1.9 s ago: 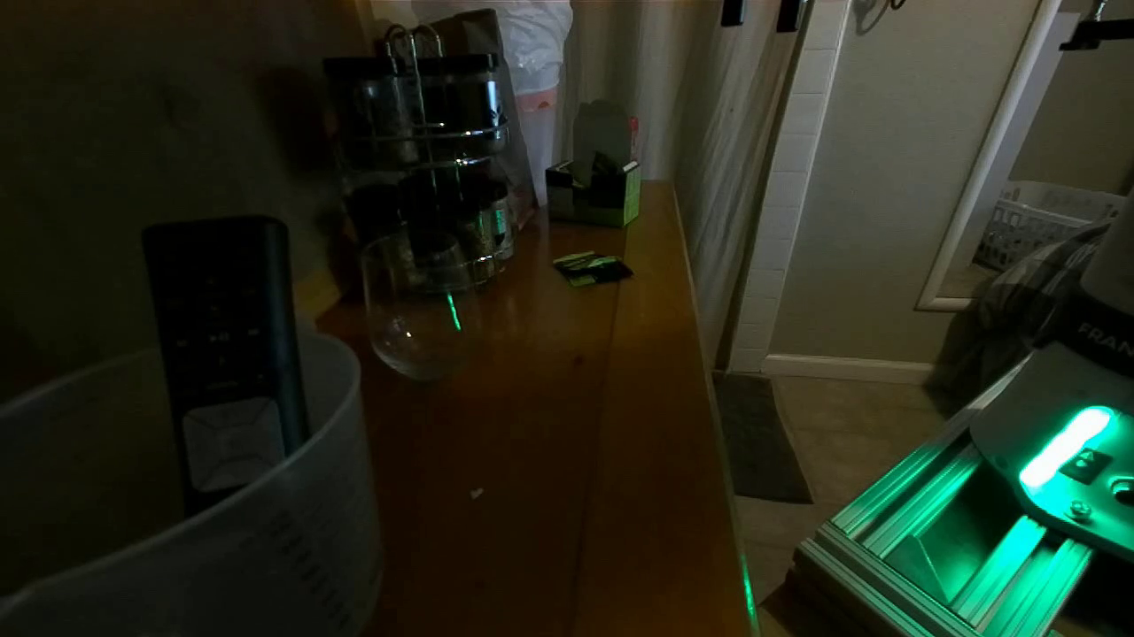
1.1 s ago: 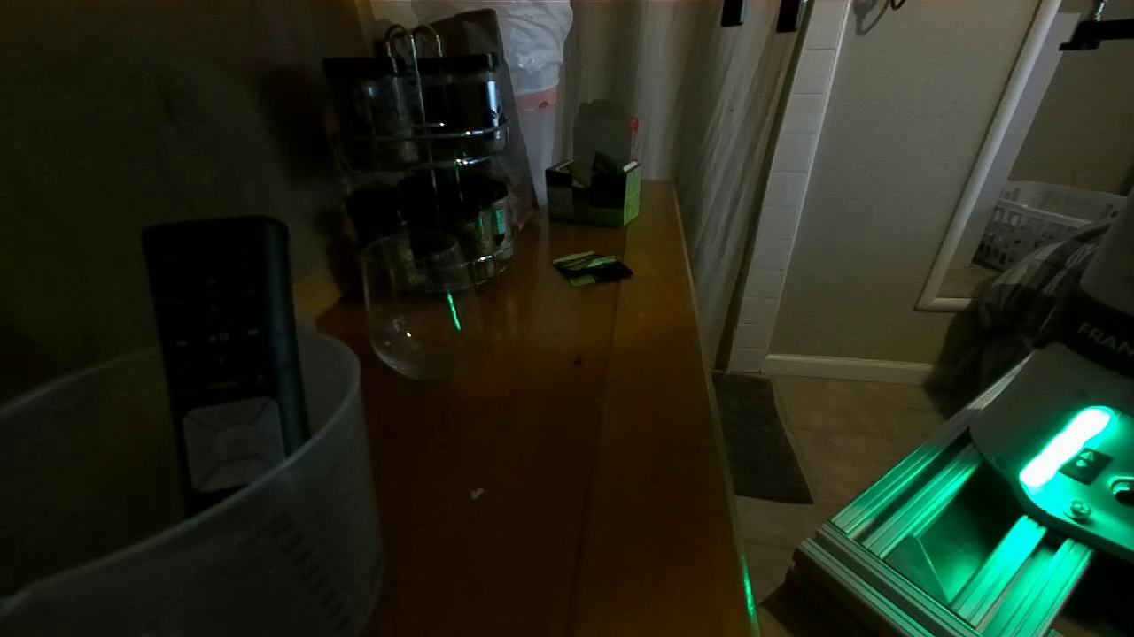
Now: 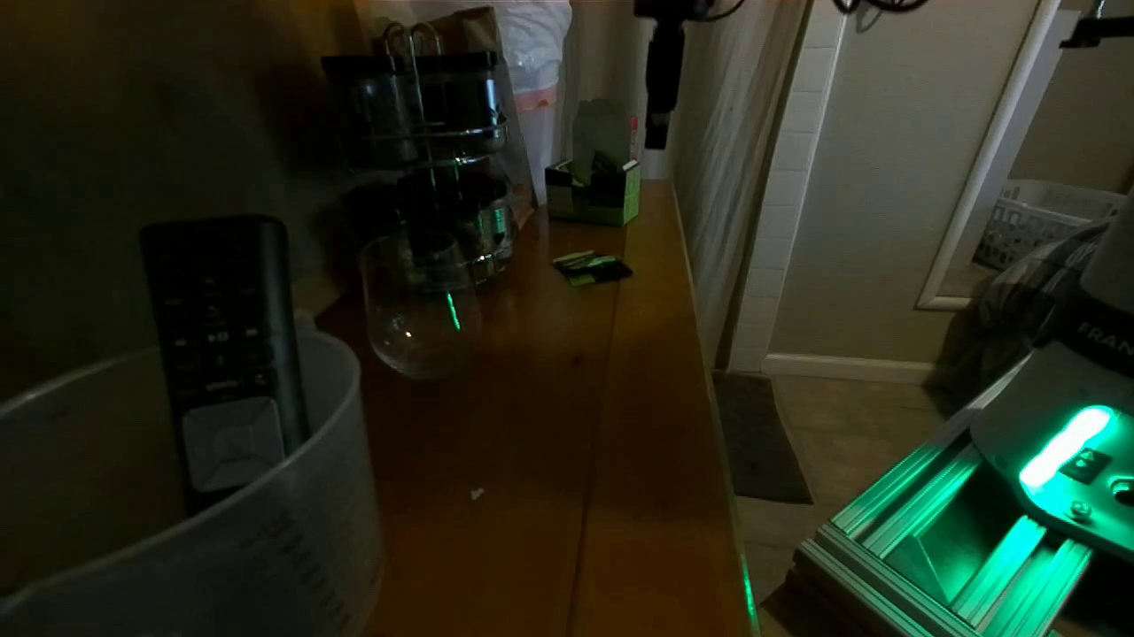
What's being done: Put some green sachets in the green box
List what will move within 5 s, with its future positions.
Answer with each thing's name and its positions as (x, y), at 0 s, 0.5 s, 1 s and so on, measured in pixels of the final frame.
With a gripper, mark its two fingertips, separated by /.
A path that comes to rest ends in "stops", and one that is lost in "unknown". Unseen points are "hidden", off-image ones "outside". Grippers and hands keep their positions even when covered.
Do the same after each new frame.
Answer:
gripper: (655, 126)/(655, 144) (613, 187)/(639, 211) (601, 190)/(639, 216) (561, 207)/(605, 236) (549, 248)/(597, 284) (547, 246)/(595, 285) (549, 257)/(597, 295) (551, 258)/(599, 296) (551, 258)/(599, 296) (545, 227)/(590, 267) (542, 242)/(597, 274)

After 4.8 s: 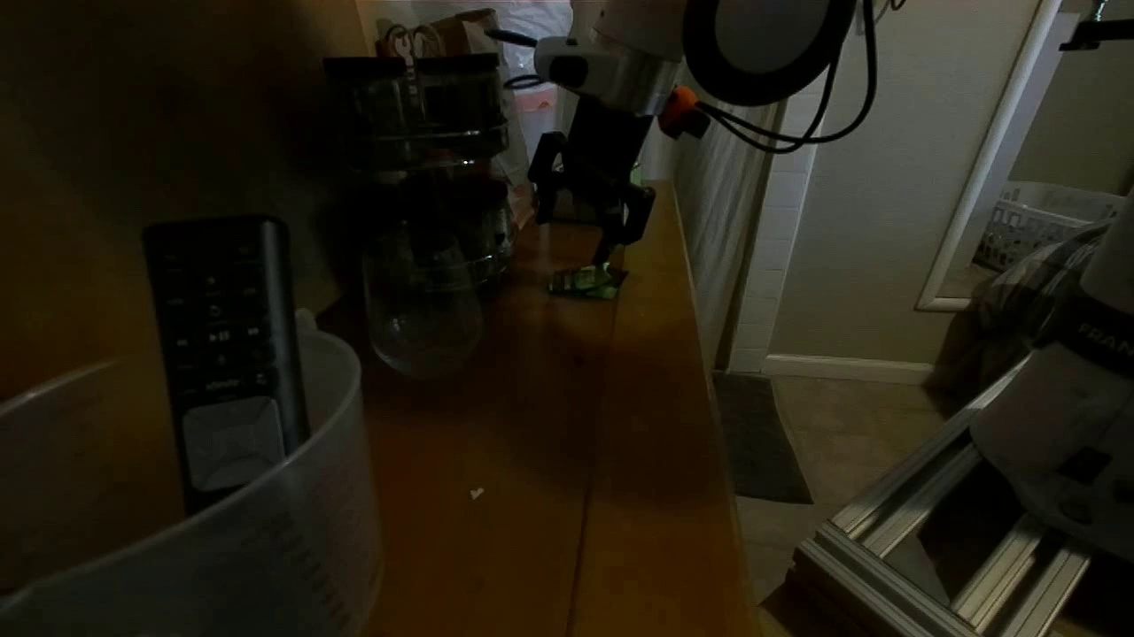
green and black sachet: (587, 278) (588, 273) (596, 269) (587, 262) (576, 253) (568, 192) (570, 168) (573, 148) (577, 133) (579, 139) (573, 159)
green and black sachet: (583, 287) (578, 285) (585, 282) (576, 276) (563, 269) (552, 261) stops
gripper: (543, 225)/(595, 262) (542, 255)/(596, 284) (545, 242)/(604, 275) (556, 249)/(596, 272) (573, 248)/(582, 254) (577, 190)/(578, 192) (588, 102)/(590, 103) (610, 122)/(612, 123) (584, 120)/(585, 121) (597, 127)/(597, 129) (587, 148)/(588, 149)

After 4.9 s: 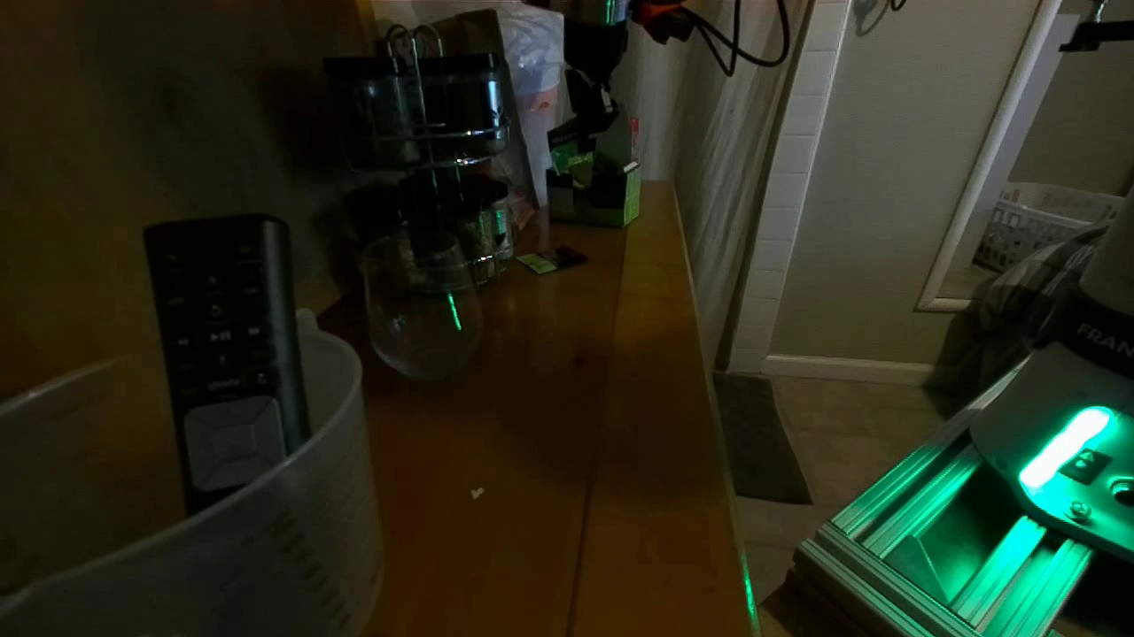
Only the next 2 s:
green and black sachet: (571, 157) (591, 173) (596, 167) (595, 167) (594, 177)
gripper: (585, 148)/(586, 149) (611, 155)/(612, 156) (601, 146)/(611, 163) (592, 71)/(610, 105) (596, 66)/(614, 102)

